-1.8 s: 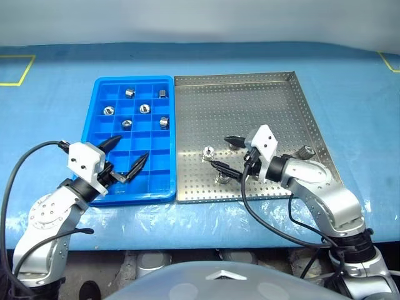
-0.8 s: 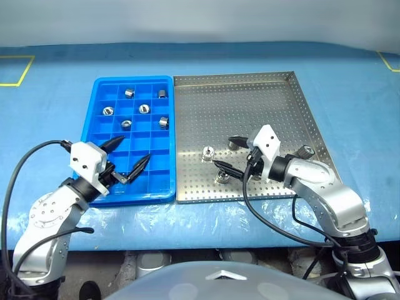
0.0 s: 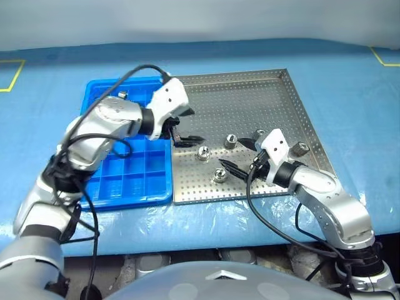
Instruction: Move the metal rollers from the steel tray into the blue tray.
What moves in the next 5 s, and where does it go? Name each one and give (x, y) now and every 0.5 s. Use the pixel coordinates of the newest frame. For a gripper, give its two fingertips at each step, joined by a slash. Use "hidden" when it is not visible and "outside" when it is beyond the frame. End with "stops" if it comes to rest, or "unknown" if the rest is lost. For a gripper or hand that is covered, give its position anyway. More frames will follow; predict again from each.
metal roller: (204, 152) (199, 152) (196, 152) (172, 120) (112, 129) hidden hidden hidden (88, 149) (88, 150) hidden
metal roller: (219, 175) (215, 174) (213, 174) (214, 174) (223, 176) hidden (224, 177) (220, 176) (215, 174) (201, 168) (170, 154)
metal roller: (231, 141) (225, 140) (223, 139) (224, 140) (236, 143) (239, 143) hidden hidden (224, 139) (225, 140) (231, 141)
metal roller: (259, 136) (254, 134) (252, 133) (254, 133) (267, 138) (269, 139) (267, 138) (261, 136) (255, 133) (254, 134) (261, 136)
metal roller: (300, 149) (294, 145) (292, 143) (293, 145) (307, 154) (309, 155) (308, 154) (302, 150) (296, 145) (295, 145) (301, 149)
left gripper: (195, 112)/(205, 139) (204, 134)/(202, 160) (200, 142)/(199, 158) (171, 113)/(181, 125) (106, 127)/(119, 128) (92, 123)/(119, 120) (111, 91)/(153, 92) (154, 119)/(179, 131) (198, 147)/(205, 170) (202, 157)/(204, 179) (168, 147)/(175, 161)
right gripper: (237, 139)/(219, 159) (240, 141)/(219, 159) (241, 141)/(219, 158) (212, 132)/(193, 155) (183, 134)/(168, 162) (180, 138)/(167, 167) (193, 136)/(178, 163) (217, 141)/(200, 164) (241, 147)/(221, 166) (239, 150)/(221, 171) (214, 148)/(199, 172)

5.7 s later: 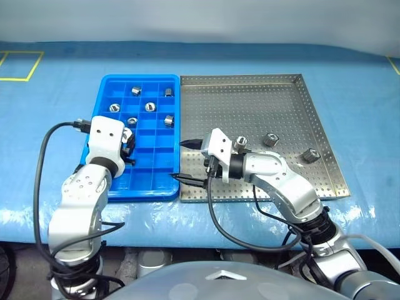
metal roller: hidden hidden (104, 141) (97, 145) (92, 148) (88, 150) (90, 149) (90, 149) hidden (114, 134) (115, 136)
metal roller: (126, 134) (126, 154) hidden (114, 164) (112, 165) (109, 167) (110, 166) (112, 164) (120, 160) (131, 154) (131, 153)
metal roller: (240, 143) (239, 143) hidden (229, 141) (226, 141) (222, 139) (223, 136) (191, 114) (135, 117) (110, 165) hidden
metal roller: (271, 140) (270, 139) (266, 138) (260, 135) (256, 134) (252, 133) (254, 133) (256, 134) (263, 137) (276, 142) (277, 142)
metal roller: (311, 156) (310, 155) (306, 153) (301, 149) (296, 146) (292, 144) (294, 144) (296, 146) (303, 152) (316, 160) (317, 161)
left gripper: (119, 134)/(134, 136) (119, 151)/(134, 152) (145, 108)/(181, 114) (200, 116)/(223, 128) (218, 125)/(234, 131) (218, 132)/(232, 141) (217, 130)/(227, 140) (185, 110)/(198, 119) (128, 117)/(143, 122) (102, 166)/(119, 169) (93, 160)/(132, 157)
right gripper: (179, 144)/(169, 174) (183, 143)/(172, 173) (207, 137)/(192, 164) (242, 137)/(222, 157) (243, 137)/(222, 156) (241, 137)/(220, 156) (238, 136)/(217, 156) (218, 135)/(201, 158) (180, 136)/(168, 167) (149, 146)/(146, 182) (155, 147)/(149, 182)

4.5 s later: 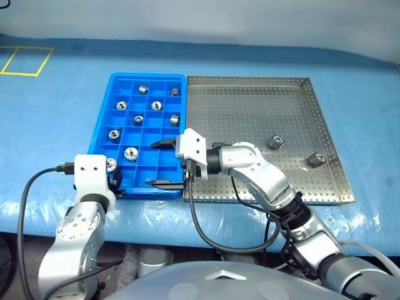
metal roller: (114, 134) (115, 136) (105, 141) (97, 146) (97, 146) (97, 146) (97, 146) (98, 146) (97, 147) (96, 147) (101, 144)
metal roller: (131, 154) (131, 153) (121, 159) (114, 162) (114, 162) (114, 163) (114, 163) (115, 162) (114, 162) (113, 163) (118, 160)
metal roller: (110, 165) hidden (96, 187) (91, 191) (91, 192) (91, 193) (91, 193) (93, 192) (91, 193) (90, 193) hidden
metal roller: (276, 142) (277, 142) (268, 138) hidden hidden hidden hidden hidden (254, 139) (243, 135) (197, 126)
metal roller: (316, 160) (317, 161) (308, 154) (301, 148) (301, 148) (301, 148) (302, 148) (302, 149) (301, 149) (300, 148) (306, 152)
left gripper: (102, 166)/(119, 169) (93, 160)/(132, 157) (160, 111)/(196, 126) (199, 142)/(220, 166) (199, 147)/(219, 171) (199, 152)/(217, 177) (195, 148)/(214, 172) (191, 149)/(211, 173) (194, 151)/(213, 177) (192, 146)/(213, 171) (167, 146)/(193, 166)
right gripper: (149, 146)/(146, 182) (155, 147)/(149, 182) (227, 115)/(205, 134) (264, 119)/(234, 122) (266, 123)/(242, 125) (267, 127)/(251, 128) (260, 114)/(245, 116) (267, 122)/(236, 125) (264, 133)/(236, 136) (250, 131)/(234, 136) (202, 122)/(190, 130)

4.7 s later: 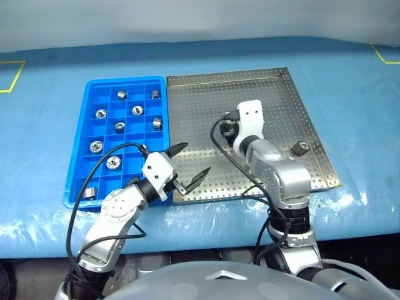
metal roller: (96, 147) (104, 142) (112, 138) (113, 137) (103, 143) (95, 148) (94, 148) (99, 145) (108, 140) (107, 140) (98, 146)
metal roller: (113, 163) (121, 159) (127, 155) (128, 155) (119, 160) (112, 164) (111, 164) (116, 161) (123, 157) (123, 157) (115, 162)
metal roller: (231, 125) (175, 127) (145, 132) (149, 137) (140, 141) (132, 143) (131, 143) (136, 141) (144, 139) (143, 139) (135, 142)
metal roller: hidden hidden (269, 177) (270, 178) (261, 172) (254, 169) (252, 169) (220, 159) (174, 149) (161, 156) (157, 161)
metal roller: (301, 149) (309, 155) (317, 161) (322, 164) hidden (299, 149) (298, 148) (303, 151) (312, 157) (316, 160) hidden
left gripper: (188, 143)/(211, 167) (152, 148)/(181, 166) (130, 153)/(162, 167) (142, 149)/(173, 166) (171, 140)/(198, 162) (185, 140)/(209, 165) (187, 142)/(211, 166) (169, 146)/(195, 168) (138, 155)/(169, 172) (136, 155)/(167, 171) (158, 145)/(187, 164)
right gripper: (236, 121)/(223, 127) (179, 123)/(169, 132) (148, 124)/(136, 139) (186, 115)/(164, 131) (248, 115)/(220, 128) (263, 144)/(240, 157) (258, 160)/(243, 170) (224, 153)/(212, 163) (177, 143)/(167, 155) (197, 141)/(181, 148) (275, 123)/(252, 121)

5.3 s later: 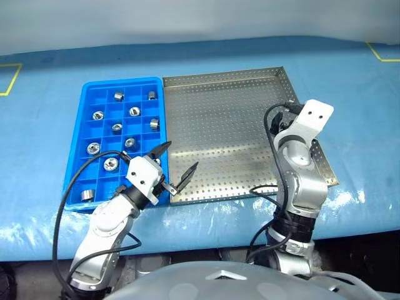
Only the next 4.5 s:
metal roller: (93, 149) (94, 148) (95, 148) (95, 148) (96, 148) (97, 147) (103, 143) (112, 137) (119, 134) (108, 139)
metal roller: (111, 164) (111, 164) (112, 164) (113, 164) (114, 163) (115, 163) (119, 160) (127, 154) (133, 152) (124, 156)
metal roller: (88, 196) (88, 195) (89, 194) (90, 194) (91, 193) (91, 193) (95, 189) (103, 182) (109, 178) hidden
metal roller: (131, 144) (131, 144) (132, 143) (133, 143) (134, 143) (135, 143) (140, 140) (148, 136) (155, 135) (144, 138)
metal roller: (155, 163) hidden hidden hidden hidden hidden (161, 162) hidden (175, 162) (166, 160)
metal roller: hidden hidden hidden hidden hidden hidden (173, 123) (135, 166) (149, 176) (144, 183)
left gripper: (171, 141)/(199, 162) (174, 145)/(200, 165) (176, 147)/(201, 167) (175, 147)/(201, 166) (174, 147)/(200, 166) (168, 149)/(194, 167) (137, 162)/(167, 174) (111, 182)/(146, 189) (116, 176)/(152, 187) (126, 133)/(159, 148)
right gripper: (306, 121)/(279, 112) (309, 134)/(286, 122) (306, 144)/(287, 131) (295, 144)/(281, 134) (286, 138)/(273, 129) (244, 115)/(231, 112) (179, 118)/(168, 129) (140, 159)/(134, 175) (154, 151)/(141, 178) (199, 127)/(182, 147)

